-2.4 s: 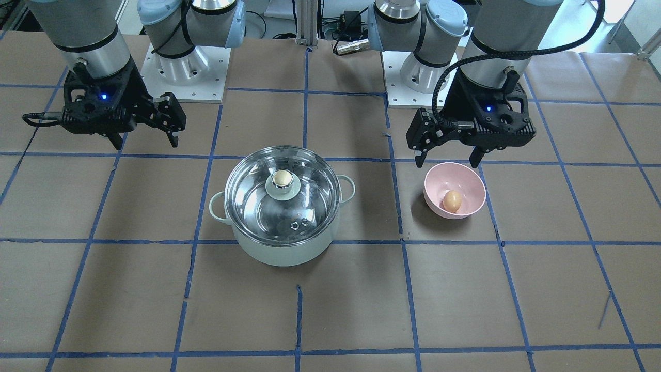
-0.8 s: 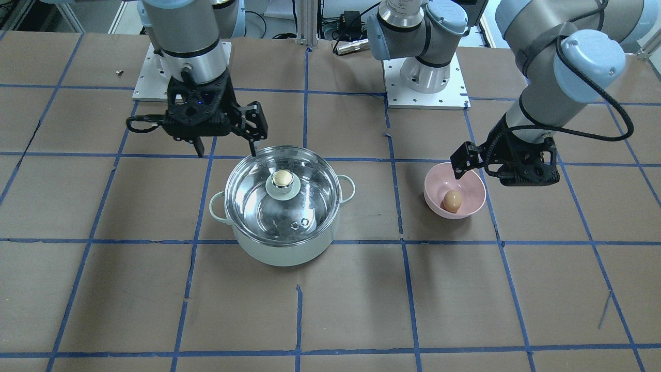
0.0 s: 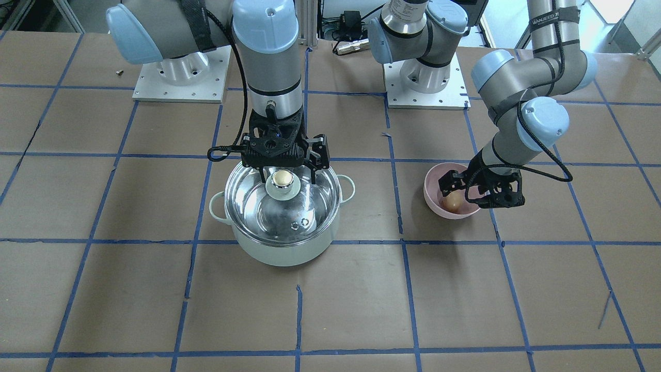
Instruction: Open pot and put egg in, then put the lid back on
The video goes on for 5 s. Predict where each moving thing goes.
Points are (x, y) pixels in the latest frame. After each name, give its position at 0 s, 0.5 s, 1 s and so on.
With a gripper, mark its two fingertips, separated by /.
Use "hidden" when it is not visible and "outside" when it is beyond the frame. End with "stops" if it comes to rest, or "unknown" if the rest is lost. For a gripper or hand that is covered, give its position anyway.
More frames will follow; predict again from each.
glass pot lid with knob: (282, 192) (282, 192) (282, 192) (282, 192) (277, 190) (237, 181) (188, 171) (138, 160) (116, 157) stops
brown egg: (451, 200) (451, 200) (451, 200) (451, 200) (451, 200) (451, 200) (451, 200) (451, 200) (455, 202) (444, 204) (392, 206)
robot's left gripper: (477, 191)/(444, 193) (474, 192)/(440, 194) (471, 193)/(438, 195) (468, 194)/(436, 196) (467, 195)/(435, 196) (465, 195)/(436, 197) (457, 197)/(442, 197) (457, 197)/(442, 198) (461, 200)/(446, 201) (470, 196)/(452, 196) (448, 197)/(429, 198)
robot's right gripper: (311, 182)/(266, 181) (303, 185)/(260, 182) (300, 187)/(265, 185) (298, 192)/(271, 191) (291, 191)/(268, 191) (240, 178)/(214, 178) (178, 159)/(150, 161) (133, 155)/(104, 157) (119, 155)/(90, 157) stops

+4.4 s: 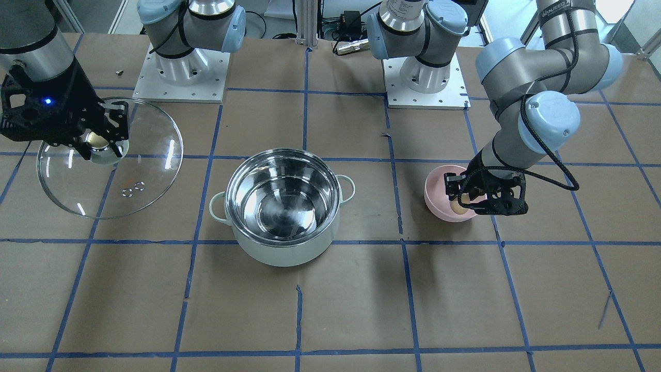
glass pot lid with knob: (109, 156) (111, 155) (113, 154) (115, 154) (118, 153) (120, 152) (121, 153) (121, 154) (121, 154) (137, 157) (196, 167)
brown egg: (459, 204) (407, 206) (355, 208) (321, 211) (307, 215) (294, 219) (285, 221) (286, 218) (288, 213) (295, 208) (304, 206)
robot's left gripper: (468, 197)/(450, 198) (461, 196)/(442, 196) (389, 199)/(369, 199) (315, 198)/(295, 198) (300, 202)/(281, 202) (293, 206)/(275, 205) (294, 205)/(276, 204) (295, 204)/(277, 204) (300, 199)/(271, 197) (333, 181)/(290, 181) (410, 160)/(364, 164)
robot's right gripper: (119, 154)/(90, 157) (119, 154)/(90, 157) (120, 154)/(92, 157) (128, 149)/(101, 151) (133, 147)/(106, 147) (132, 148)/(106, 147) (127, 153)/(101, 151) (126, 153)/(99, 151) (127, 153)/(100, 151) (132, 152)/(106, 149) (207, 154)/(182, 151)

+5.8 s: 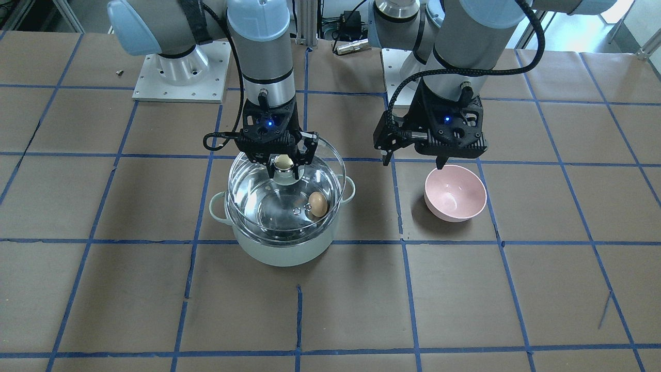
robot's right gripper: (295, 177)/(273, 176) (299, 183)/(277, 182) (297, 184)/(275, 184) (296, 186)/(274, 186) (294, 188)/(272, 189) (294, 189)/(272, 190) (294, 189)/(272, 190) (294, 189)/(271, 190) (299, 187)/(262, 189) (279, 194)/(236, 195) (209, 172)/(158, 168)

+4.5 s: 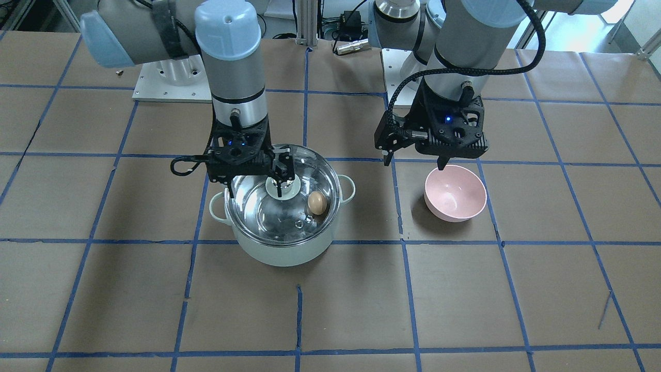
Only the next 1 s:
robot's right gripper: (279, 194)/(236, 195) (209, 172)/(158, 168) (185, 141)/(131, 136)

